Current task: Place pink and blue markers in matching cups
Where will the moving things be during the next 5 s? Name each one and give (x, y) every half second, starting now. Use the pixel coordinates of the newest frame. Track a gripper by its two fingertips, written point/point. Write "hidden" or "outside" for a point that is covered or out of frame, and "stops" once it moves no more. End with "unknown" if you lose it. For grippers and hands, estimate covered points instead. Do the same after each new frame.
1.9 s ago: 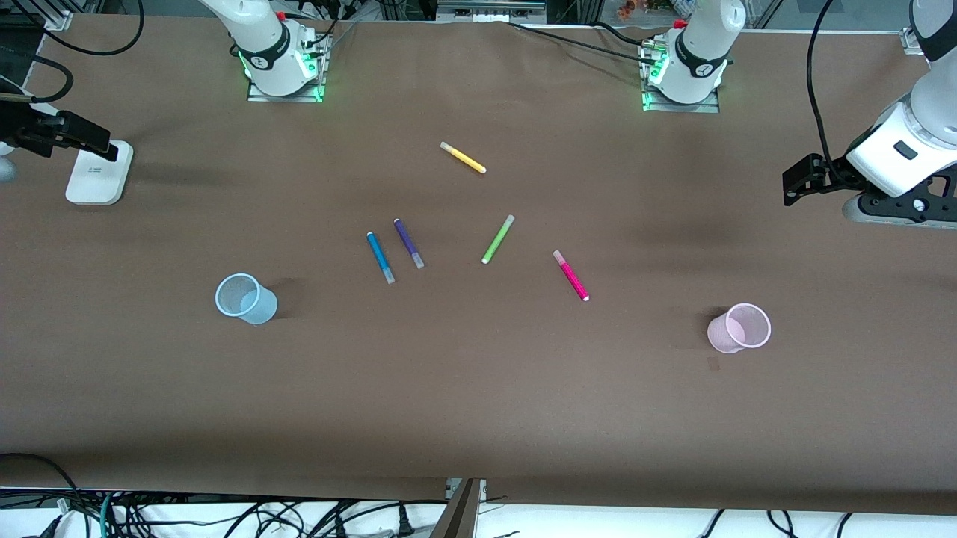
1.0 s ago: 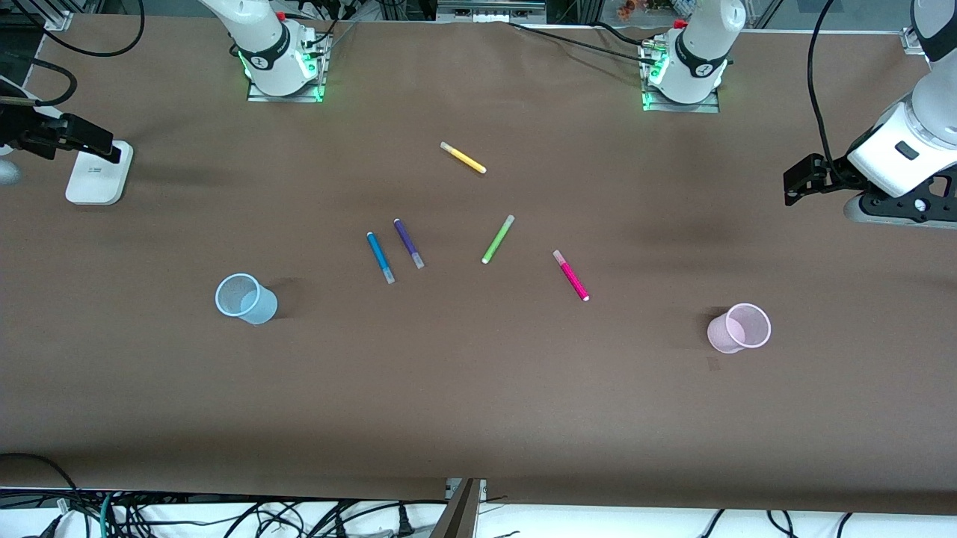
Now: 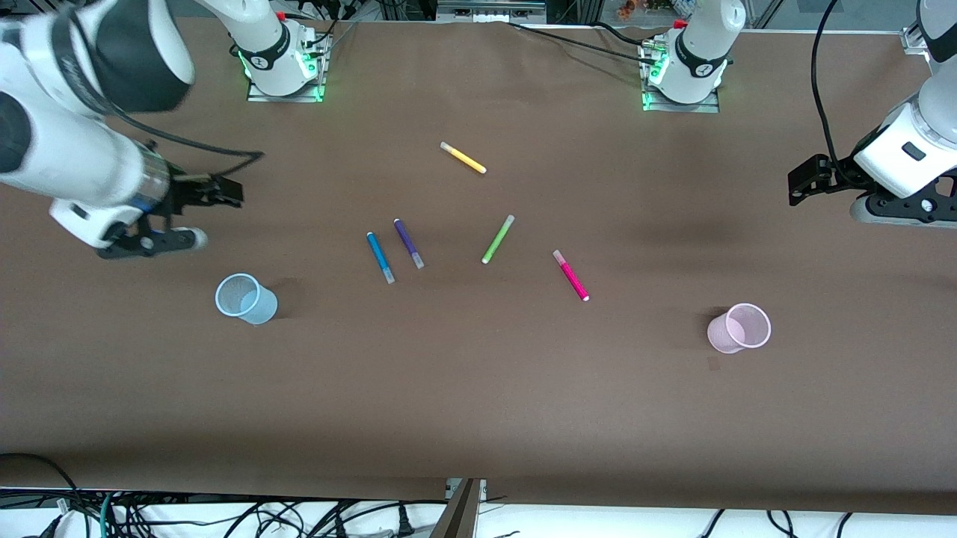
robot's left gripper: (793, 201)/(855, 204) (791, 200)/(853, 204) (791, 200)/(853, 204) (790, 200)/(852, 204) (762, 200)/(818, 206) (724, 234)/(773, 240) (647, 266)/(691, 259) (579, 267)/(615, 251) (555, 269)/(588, 251) (553, 266)/(579, 251) (556, 261)/(568, 255)
robot's right gripper: (182, 210)/(236, 203) (261, 252)/(308, 242) (307, 265)/(350, 251) (330, 275)/(370, 261) (342, 278)/(381, 265) (358, 275)/(395, 263) (364, 276)/(397, 265) (373, 274)/(388, 269) (378, 274)/(384, 272) (358, 284)/(365, 281) (322, 275)/(328, 270)

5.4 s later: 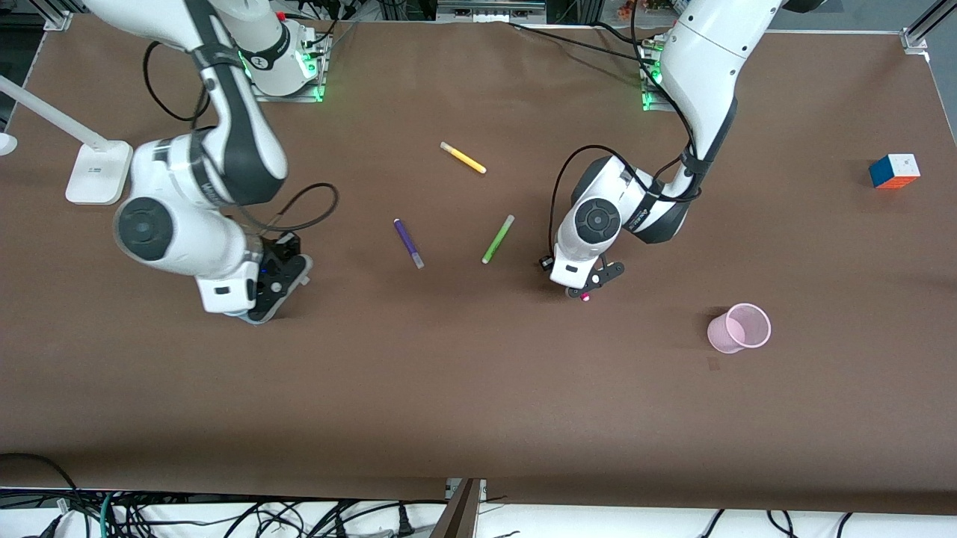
blue marker: hidden (248, 275) (244, 275) (240, 279) (241, 279) (239, 278) (243, 283) (245, 291) stops
pink marker: (573, 275) (605, 274) (640, 269) (699, 286) (737, 311) (752, 324) (747, 320) stops
robot's left gripper: (558, 260)/(564, 257) (586, 252)/(592, 249) (635, 242)/(643, 241) (712, 249)/(720, 252) (778, 273)/(785, 278) (792, 294)/(798, 300) (781, 290)/(795, 304) (764, 281)/(803, 311) (733, 270)/(785, 280) (782, 265)/(845, 267) (831, 229)/(894, 226)
robot's right gripper: (290, 274)/(295, 268) (261, 277)/(264, 269) (253, 279)/(255, 271) (252, 284)/(252, 276) (253, 284)/(253, 276) (251, 280)/(251, 273) (251, 283)/(250, 272) (237, 305)/(239, 260) (219, 304)/(231, 265) (209, 291)/(241, 269) (195, 261)/(239, 261)

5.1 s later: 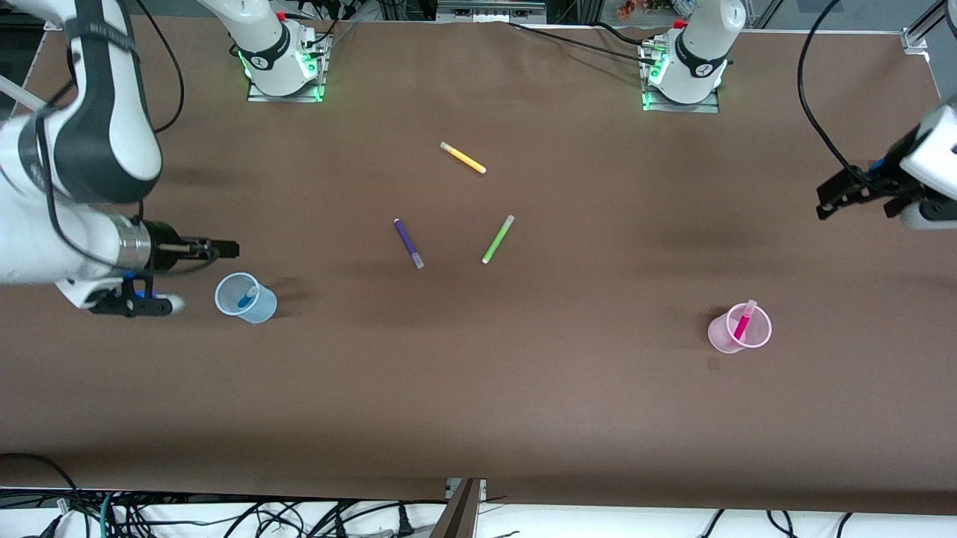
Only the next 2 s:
robot's left gripper: (822, 216)/(884, 213) (801, 199)/(863, 198) stops
robot's right gripper: (188, 250)/(235, 251) (116, 192)/(170, 197) (66, 136)/(126, 143) (66, 142)/(127, 147) (65, 145)/(126, 150)

